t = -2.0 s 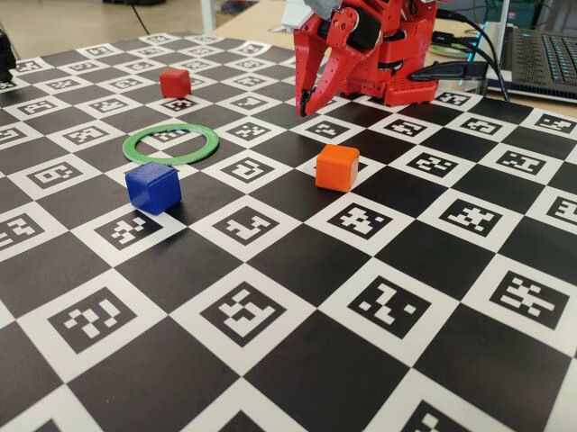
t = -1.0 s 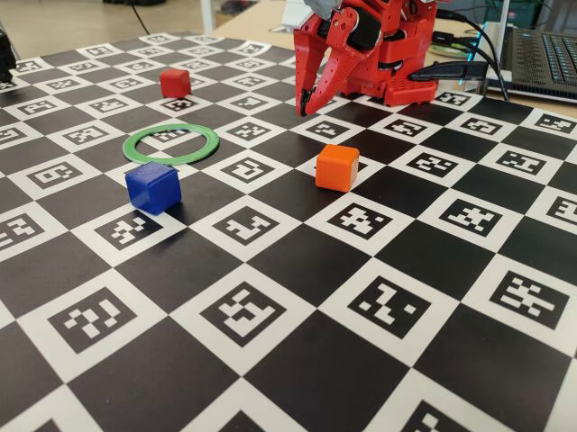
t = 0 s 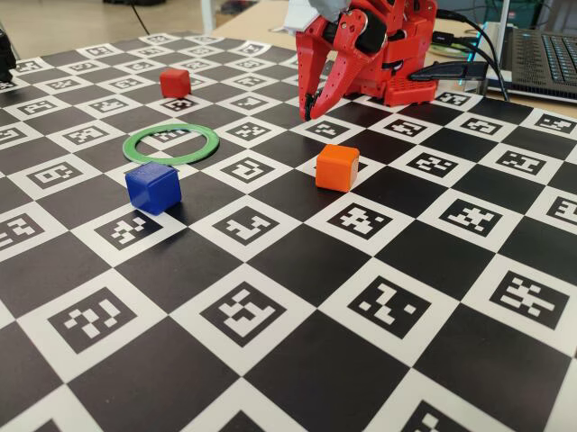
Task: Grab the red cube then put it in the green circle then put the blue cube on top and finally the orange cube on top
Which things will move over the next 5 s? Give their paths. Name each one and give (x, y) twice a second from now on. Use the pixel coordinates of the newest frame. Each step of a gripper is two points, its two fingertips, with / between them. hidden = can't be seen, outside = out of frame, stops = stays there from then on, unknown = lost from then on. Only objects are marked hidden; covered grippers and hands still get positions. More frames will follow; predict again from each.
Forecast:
red cube: (175, 84) (175, 84) (175, 84) (175, 84) (175, 84) (175, 84) (176, 84) (178, 83) (177, 68) (170, 31) (167, 8)
red robot gripper: (313, 118)/(304, 120) (254, 76)/(267, 77) (195, 33)/(231, 34) (152, 25)/(202, 24) (141, 65)/(191, 62) (146, 90)/(190, 83) (154, 96)/(189, 87) (163, 97)/(187, 87) (163, 81)/(185, 71) (150, 42)/(182, 32) (143, 19)/(182, 8)

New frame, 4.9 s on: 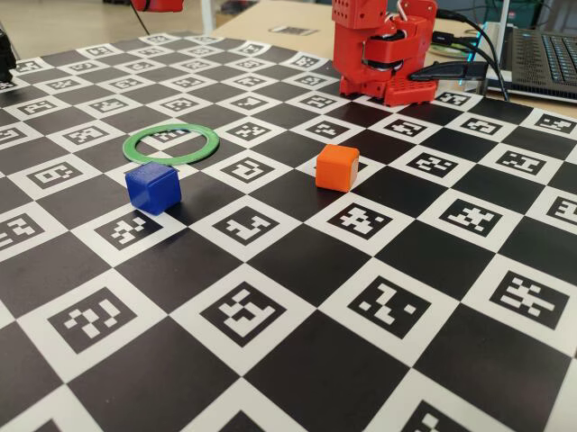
red cube: (165, 1) (177, 38) (179, 86) (177, 120) (179, 127) (177, 129) (174, 130) stops
red robot gripper: (141, 10)/(180, 0) (152, 53)/(189, 40) (155, 104)/(191, 89) (156, 138)/(190, 122) (159, 147)/(192, 129) (156, 148)/(191, 130) (150, 140)/(191, 123) (144, 128)/(192, 114) outside outside (105, 154)/(200, 136)

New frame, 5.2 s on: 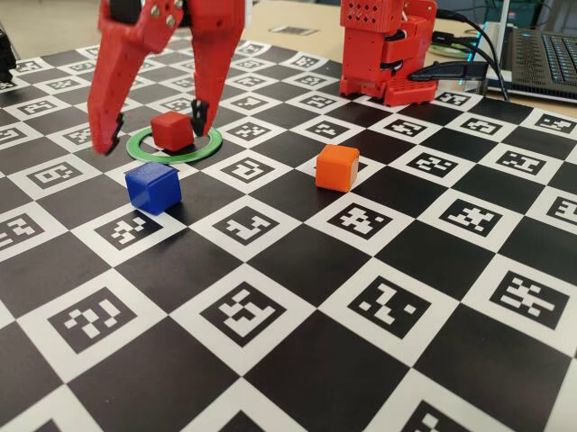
blue cube: (153, 188) (153, 188) (153, 188) (153, 188) (155, 187) (160, 150) (163, 77) hidden (166, 55) (168, 80) (168, 86)
red robot gripper: (105, 154)/(200, 136) (100, 200)/(194, 176) (99, 213)/(190, 186) (94, 215)/(183, 187) (113, 214)/(181, 187) (138, 171)/(182, 151) (137, 98)/(184, 79) outside (146, 70)/(182, 56) (149, 95)/(185, 81) (149, 101)/(185, 87)

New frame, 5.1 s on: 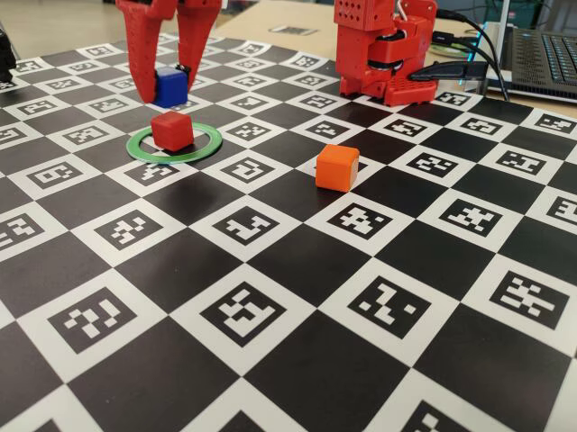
blue cube: (168, 87) (171, 96) (170, 98) (170, 100) stops
red robot gripper: (149, 103)/(185, 88) (152, 112)/(188, 97) (151, 113)/(187, 98) (150, 116)/(190, 100) (142, 117)/(195, 102) (125, 71)/(185, 63) (173, 20)/(235, 21) (280, 87)/(344, 79) (299, 185)/(352, 160) (307, 189)/(350, 162) (314, 193)/(348, 164)

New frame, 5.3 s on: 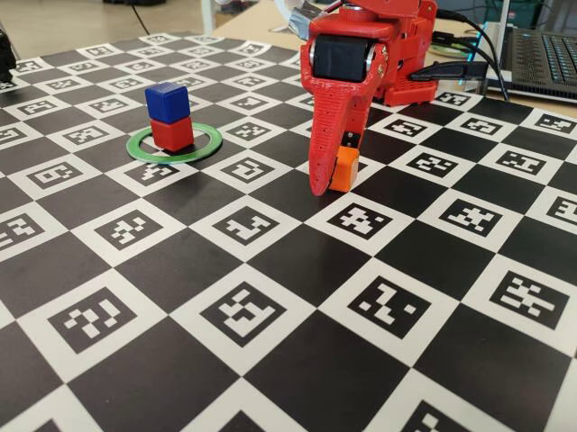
orange cube: (337, 167) (338, 167) (333, 155) (278, 98) (195, 33) (170, 34) (159, 52) (162, 68) stops
red robot gripper: (318, 195)/(346, 165) (326, 191)/(347, 165) (327, 172)/(343, 153) (265, 111)/(293, 95) (176, 43)/(215, 32) (151, 44)/(190, 32) (142, 61)/(179, 49) (145, 78)/(180, 65) (145, 83)/(182, 69) (138, 86)/(184, 73) (142, 55)/(198, 57)

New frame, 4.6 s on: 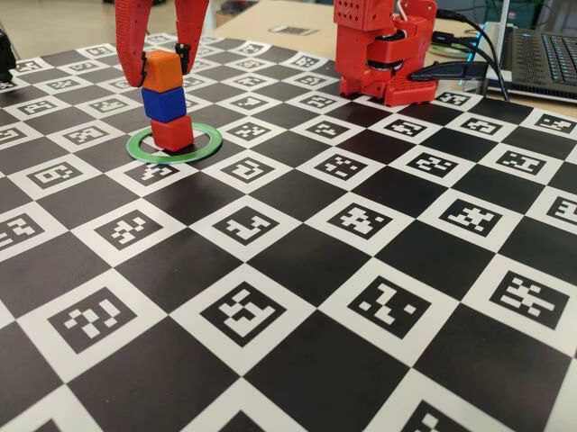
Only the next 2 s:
red robot gripper: (136, 86)/(185, 74) (143, 47)/(201, 52) (151, 7)/(217, 31) (222, 56)/(231, 58) (268, 100)/(264, 100)

